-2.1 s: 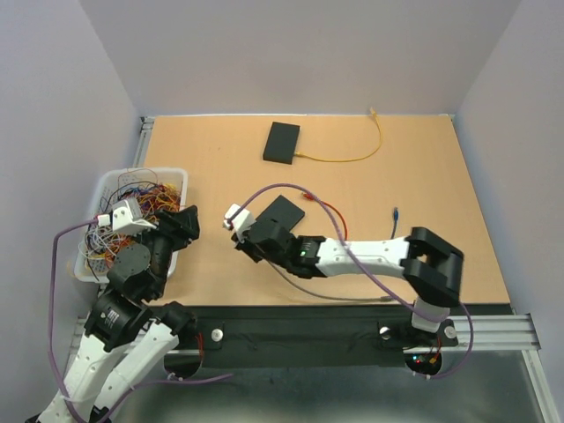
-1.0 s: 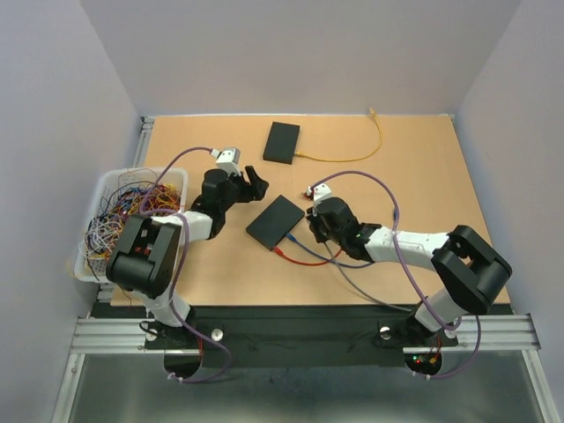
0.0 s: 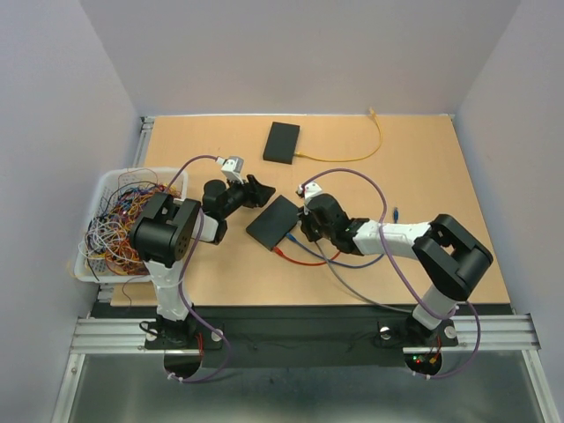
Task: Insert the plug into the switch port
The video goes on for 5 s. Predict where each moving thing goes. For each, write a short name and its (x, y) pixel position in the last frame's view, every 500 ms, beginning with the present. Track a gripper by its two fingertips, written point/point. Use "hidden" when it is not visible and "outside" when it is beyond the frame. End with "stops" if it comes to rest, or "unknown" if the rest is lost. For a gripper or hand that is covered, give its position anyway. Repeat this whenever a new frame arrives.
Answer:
black network switch: (276, 222) (276, 222) (274, 222) (271, 221) (270, 220) (268, 217) (265, 215) (264, 213) (262, 211) (258, 207) (253, 202)
grey ethernet cable: (345, 283) (344, 283) (343, 283) (341, 282) (340, 281) (339, 281) (337, 280) (336, 279) (335, 277) (333, 273) (328, 268)
red ethernet cable: (345, 241) (345, 241) (344, 241) (340, 239) (339, 238) (337, 236) (335, 234) (334, 232) (332, 230) (330, 226) (326, 221)
blue ethernet cable: (356, 267) (356, 267) (355, 266) (353, 264) (352, 263) (349, 263) (345, 264) (344, 263) (342, 262) (340, 256) (337, 248)
robot's left gripper: (263, 186)/(274, 188) (265, 188)/(276, 190) (268, 188)/(279, 190) (271, 190)/(281, 193) (271, 195)/(281, 196) (272, 192)/(282, 193) (271, 190)/(282, 191) (272, 189)/(282, 190) (269, 187)/(279, 188) (264, 184)/(275, 185) (255, 174)/(267, 176)
robot's right gripper: (302, 227)/(303, 227) (300, 228)/(302, 227) (298, 228)/(299, 228) (294, 227)/(296, 226) (293, 226)/(295, 225) (291, 224)/(292, 224) (289, 222)/(290, 221) (288, 219)/(289, 219) (286, 217)/(287, 216) (281, 212)/(282, 211) (273, 204)/(274, 203)

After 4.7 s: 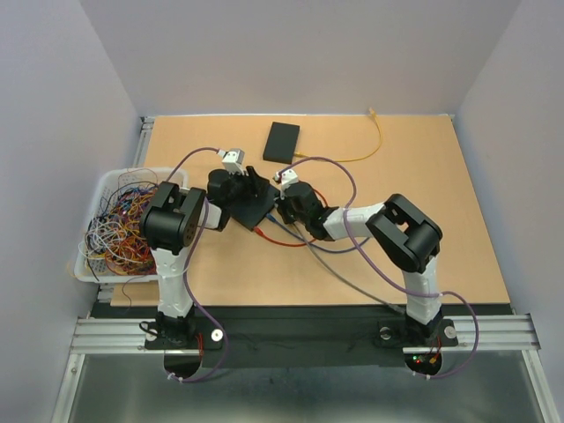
black network switch: (255, 204) (252, 199) (254, 200) (264, 208) (272, 211) stops
red ethernet cable: (328, 223) (325, 219) (325, 219) (329, 228) (336, 232) (339, 232) stops
robot's left gripper: (259, 181)/(270, 182) (254, 170)/(266, 172) (257, 172)/(269, 174) (269, 184)/(280, 186) (277, 190)/(287, 192) (277, 190)/(287, 192) (277, 190)/(287, 192) (274, 190)/(284, 191) (263, 156)/(274, 156) (203, 174)/(218, 171) (169, 214)/(187, 206)
robot's right gripper: (276, 208)/(278, 207) (272, 200)/(273, 199) (277, 202)/(279, 201) (287, 211)/(288, 211) (296, 215)/(298, 215) (297, 216)/(300, 215) (293, 205)/(310, 200) (316, 209)/(336, 205) (323, 233)/(343, 231) (321, 241)/(341, 238) (321, 248)/(341, 244)

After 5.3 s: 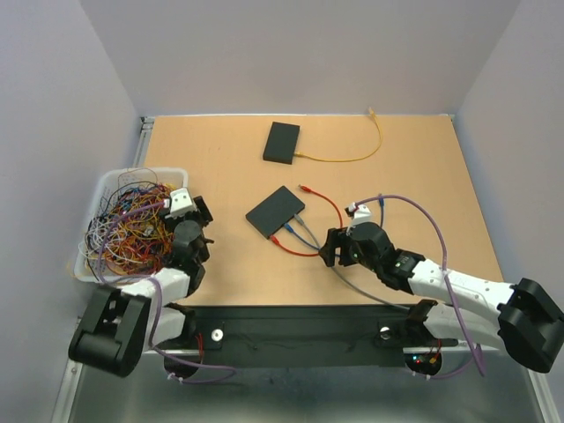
black network switch: (275, 211) (275, 211) (275, 211) (275, 211) (275, 211) (282, 204) (296, 190) stops
grey ethernet cable: (339, 274) (339, 274) (339, 274) (339, 274) (339, 274) (347, 267) (361, 253) stops
red ethernet cable: (341, 233) (341, 233) (341, 233) (341, 233) (341, 233) (348, 223) (361, 205) stops
blue ethernet cable: (348, 256) (348, 256) (348, 256) (348, 256) (348, 256) (357, 244) (371, 224) stops
robot's left gripper: (175, 205)/(196, 198) (175, 182)/(196, 178) (169, 190)/(194, 185) (169, 189)/(198, 185) stops
robot's right gripper: (318, 251)/(338, 246) (316, 247)/(336, 242) (316, 247)/(336, 241) (307, 248)/(329, 236) (271, 251)/(290, 238) (241, 256)/(260, 242) (266, 230)/(288, 220) (316, 217)/(345, 210) (406, 202)/(435, 215) (397, 203)/(425, 213) (391, 202)/(418, 208)

